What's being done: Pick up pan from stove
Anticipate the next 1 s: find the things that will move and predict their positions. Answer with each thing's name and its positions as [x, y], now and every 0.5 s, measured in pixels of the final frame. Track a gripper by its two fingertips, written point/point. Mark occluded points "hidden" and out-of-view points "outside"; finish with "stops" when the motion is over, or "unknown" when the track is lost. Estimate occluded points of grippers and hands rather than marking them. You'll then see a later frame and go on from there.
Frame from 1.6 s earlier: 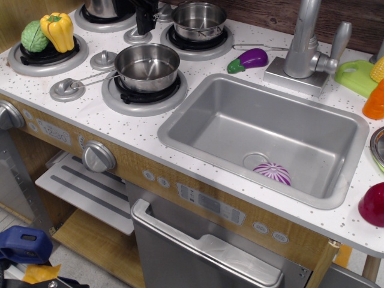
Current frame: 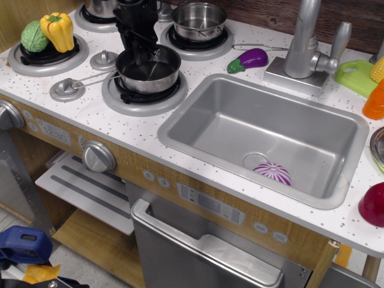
small steel pan with wire handle: [147, 69] [152, 58] [147, 34]
black robot gripper: [141, 65]/[128, 55] [136, 50]/[131, 46] [131, 22]/[126, 18]

